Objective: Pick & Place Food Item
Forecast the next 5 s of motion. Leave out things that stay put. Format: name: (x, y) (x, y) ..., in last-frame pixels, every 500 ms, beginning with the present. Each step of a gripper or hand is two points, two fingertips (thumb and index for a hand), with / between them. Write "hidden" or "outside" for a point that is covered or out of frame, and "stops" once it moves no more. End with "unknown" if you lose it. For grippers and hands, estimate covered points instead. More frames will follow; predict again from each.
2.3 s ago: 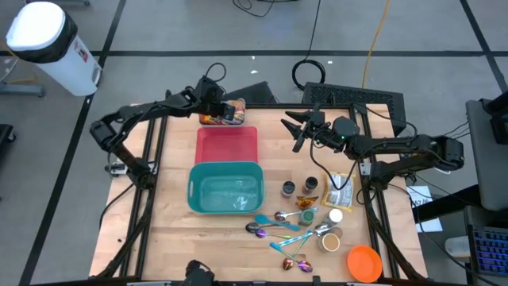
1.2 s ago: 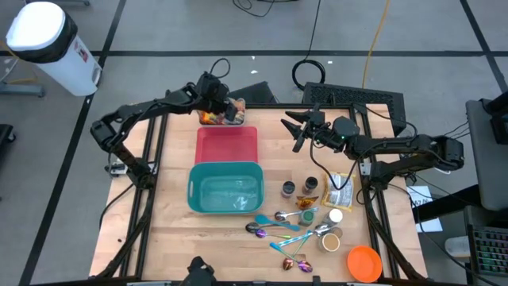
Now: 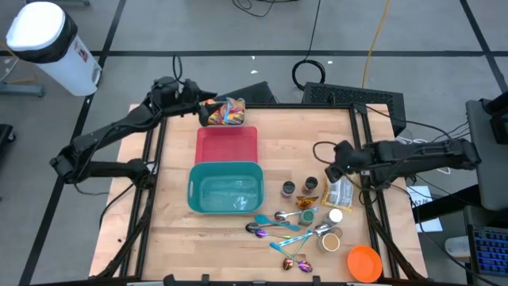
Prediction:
yellow snack bag: (339, 191) (339, 191) (337, 189) (331, 180) (317, 163) (302, 147) (288, 133) (280, 140) (277, 148) (275, 147) (271, 141)
robot's left gripper: (217, 94)/(223, 104) (217, 94)/(224, 103) (218, 94)/(224, 104) (218, 94)/(224, 103) (218, 92)/(225, 101) (220, 92)/(226, 101) (247, 101)/(250, 111) (269, 119)/(269, 130) (272, 135)/(269, 149) (273, 135)/(271, 149) (272, 137)/(271, 142)
robot's right gripper: (329, 170)/(336, 166) (334, 179)/(341, 177) (336, 177)/(340, 175) (327, 166)/(327, 166) (313, 146)/(313, 146) (299, 132)/(299, 132) (291, 128)/(291, 128) (281, 140)/(281, 140) (281, 140)/(281, 140) (277, 141)/(277, 141) (276, 142)/(276, 142)

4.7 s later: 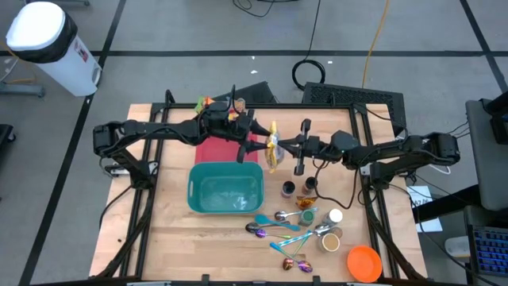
yellow snack bag: (274, 147) (269, 136) (239, 105) (223, 107) (214, 104) (213, 104) (215, 107) (220, 109) stops
human hand: outside outside outside outside outside (162, 283)/(167, 276) (169, 282)/(178, 274) (181, 282)/(192, 273) (184, 283)/(194, 274) (182, 284)/(190, 277) outside
robot's left gripper: (273, 135)/(271, 146) (266, 127)/(266, 128) (233, 97)/(233, 97) (213, 99)/(213, 99) (211, 95)/(211, 96) (212, 100)/(212, 100) (213, 98)/(213, 99) (224, 109)/(224, 109) (228, 114)/(228, 115) (229, 107)/(230, 110) (223, 104)/(226, 116)

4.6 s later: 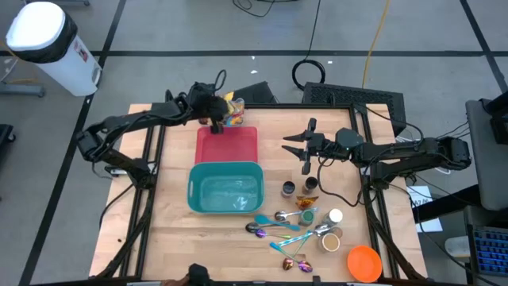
robot's left gripper: (228, 105)/(229, 110) (223, 102)/(226, 115) (211, 99)/(212, 113) (205, 98)/(206, 109) (207, 93)/(211, 104) (213, 99)/(215, 111) (216, 103)/(218, 115) stops
robot's right gripper: (282, 145)/(283, 138) (282, 145)/(283, 138) (289, 143)/(290, 137) (293, 173)/(293, 160) (286, 192)/(285, 178) (286, 195)/(286, 182) (286, 191)/(287, 178) (287, 169)/(292, 158) (285, 179)/(291, 170) (278, 183)/(283, 174) (275, 194)/(272, 181)

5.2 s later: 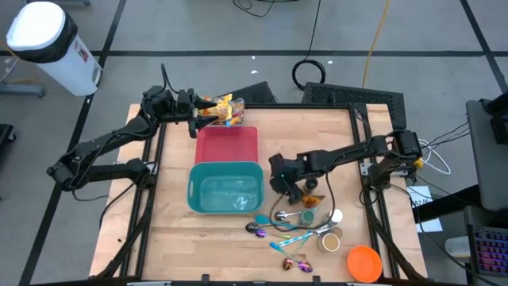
pink spice jar with black lid: (283, 186) (284, 184) (284, 176) (284, 168) (283, 160) (272, 147) (274, 139) (274, 142) stops
robot's left gripper: (217, 104)/(218, 116) (217, 104)/(218, 116) (217, 104)/(218, 116) (217, 104)/(218, 116) (217, 104)/(218, 116) (217, 102)/(218, 114) (237, 117)/(235, 131) (269, 134)/(267, 149) (271, 130)/(271, 145) (271, 132)/(271, 147) (274, 135)/(273, 146)
robot's right gripper: (277, 188)/(271, 177) (284, 181)/(276, 173) (292, 193)/(283, 185) (289, 192)/(281, 183) (285, 172)/(281, 167) (270, 148)/(271, 141) (272, 143)/(274, 136) (272, 146)/(274, 140) stops

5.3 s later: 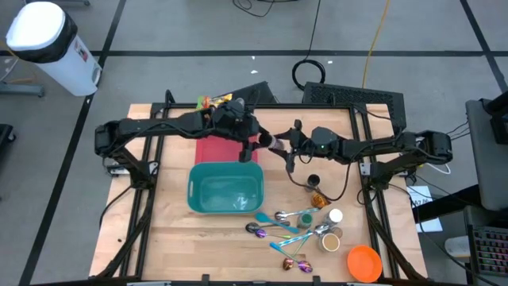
pink spice jar with black lid: (271, 142) (239, 135) (213, 132) (203, 135) stops
robot's left gripper: (266, 129)/(267, 141) (231, 116)/(234, 126) (209, 124)/(214, 132) (200, 126)/(206, 133) (203, 127)/(209, 133) (199, 121)/(211, 133) (202, 114)/(214, 126) (217, 112)/(226, 125) (229, 108)/(237, 124) stops
robot's right gripper: (270, 150)/(272, 139) (272, 153)/(276, 138) (273, 153)/(276, 139) (272, 152)/(276, 138) (273, 152)/(276, 138) (273, 152)/(276, 138) (273, 153)/(276, 139) (277, 154)/(281, 140) (307, 175)/(311, 161) (312, 185)/(316, 172) (308, 187)/(312, 176)

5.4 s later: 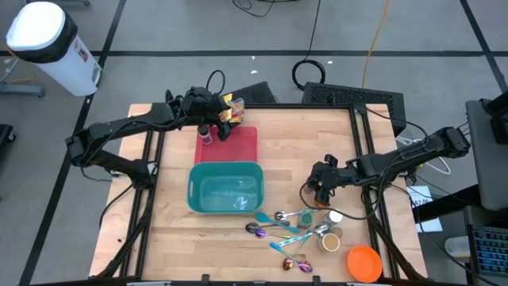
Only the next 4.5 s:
orange spice jar with black lid: (312, 185) (302, 171) (290, 153) (281, 151) (276, 149) (277, 149) (277, 149) (279, 145) (281, 141) (282, 140)
robot's left gripper: (231, 107)/(239, 122) (236, 112)/(244, 128) (268, 131)/(269, 149) (277, 139)/(276, 158) (276, 138)/(275, 157) (276, 139)/(275, 158) (276, 147)/(276, 156) (279, 143)/(277, 151) (283, 138)/(281, 147) (284, 139)/(283, 147)
robot's right gripper: (308, 186)/(311, 177) (300, 173)/(303, 164) (291, 156)/(294, 146) (281, 152)/(282, 141) (279, 154)/(280, 143) (280, 153)/(281, 142) (280, 153)/(281, 142) (292, 149)/(296, 132) (289, 148)/(293, 131) (277, 146)/(281, 130)

